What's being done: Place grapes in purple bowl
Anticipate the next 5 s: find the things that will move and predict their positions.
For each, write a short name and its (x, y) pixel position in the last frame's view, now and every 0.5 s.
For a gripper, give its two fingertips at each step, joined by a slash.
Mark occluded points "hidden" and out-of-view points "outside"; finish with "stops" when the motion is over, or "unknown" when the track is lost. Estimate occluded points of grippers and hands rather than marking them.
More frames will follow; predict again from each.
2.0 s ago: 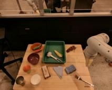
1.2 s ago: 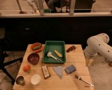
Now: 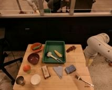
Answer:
robot's right gripper: (87, 65)/(83, 53) (85, 62)/(80, 50) (82, 59)/(76, 48) (79, 56)/(72, 46) (79, 56)/(72, 46) (78, 54)/(72, 45) (77, 52)/(72, 43) (76, 52)/(71, 43) (76, 51)/(72, 42) (76, 51)/(72, 42) (76, 50)/(73, 41)

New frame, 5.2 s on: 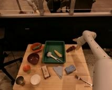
bunch of red grapes: (71, 49) (71, 49) (71, 49) (71, 49) (71, 49) (71, 49) (71, 49) (71, 48) (72, 45) (72, 43) (70, 42)
robot's right gripper: (76, 50)/(73, 41) (76, 50)/(73, 42) (76, 51)/(73, 43) (75, 51)/(73, 45) (74, 49)/(74, 47) (74, 48)/(74, 48) (74, 47)/(74, 47) (74, 45)/(74, 45) (74, 42)/(74, 42) (74, 40)/(73, 40) (72, 39)/(71, 38)

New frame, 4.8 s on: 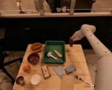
bunch of red grapes: (71, 42) (68, 41) (65, 42) (62, 43) (60, 43) (60, 43) (55, 42) (47, 43) (42, 47) (38, 49) (36, 52)
robot's right gripper: (73, 39)/(72, 39) (70, 39)/(70, 38) (66, 39)/(66, 39) (62, 41)/(61, 41) (61, 41)/(61, 41) (61, 41)/(61, 41) (55, 40)/(54, 40) (47, 40)/(46, 40) (42, 43)/(42, 43) (39, 46)/(38, 46) (35, 48)/(34, 48)

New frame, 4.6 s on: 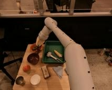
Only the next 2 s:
bunch of red grapes: (37, 50) (35, 52) (33, 54) (33, 55) (33, 55)
robot's right gripper: (38, 46)/(37, 46) (35, 49)/(34, 48) (33, 51)/(32, 51) (33, 52)/(32, 52) (33, 52)/(31, 52)

